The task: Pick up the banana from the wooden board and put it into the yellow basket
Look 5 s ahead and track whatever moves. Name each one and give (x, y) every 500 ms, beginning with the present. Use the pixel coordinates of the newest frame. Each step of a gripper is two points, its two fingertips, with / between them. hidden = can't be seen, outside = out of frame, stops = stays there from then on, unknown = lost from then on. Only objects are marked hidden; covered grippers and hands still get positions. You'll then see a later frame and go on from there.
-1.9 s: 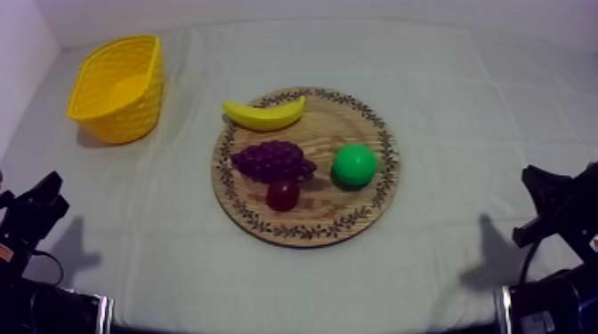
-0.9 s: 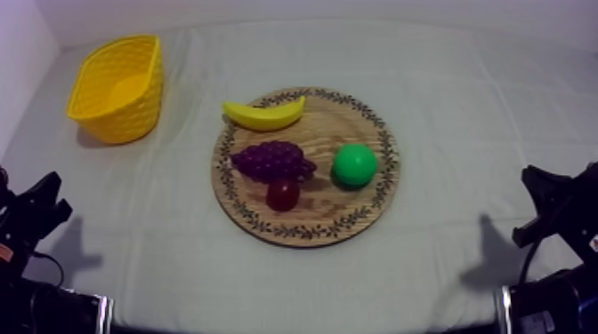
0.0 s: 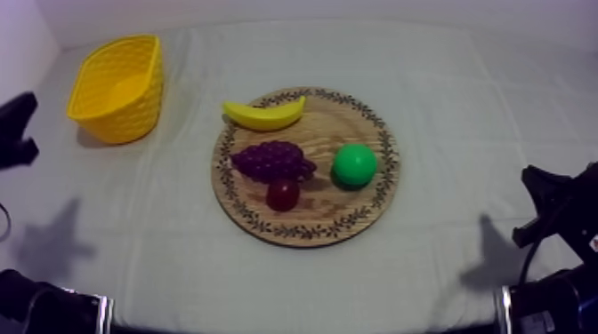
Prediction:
robot's left gripper: (34, 99)/(34, 99) outside outside outside (204, 36)/(205, 39) (229, 83)/(230, 87) (226, 82)/(239, 111) (224, 88)/(241, 119) (235, 92)/(249, 122) (244, 99)/(252, 126) (247, 122)/(253, 139)

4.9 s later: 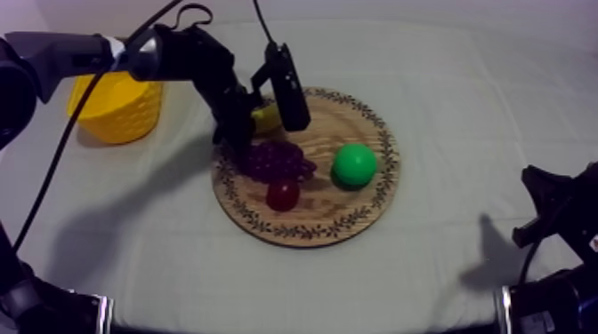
yellow banana: (263, 118) (266, 90) (203, 53) (133, 30) (108, 69) (117, 94) stops
robot's left gripper: (246, 120)/(253, 141) (248, 109)/(256, 123) (200, 66)/(212, 77) (117, 51)/(132, 58) (105, 90)/(120, 94) (113, 90)/(127, 94) (105, 82)/(126, 87) (123, 77)/(127, 78) (121, 80)/(121, 80) (68, 131)/(68, 131) (54, 173)/(54, 173)

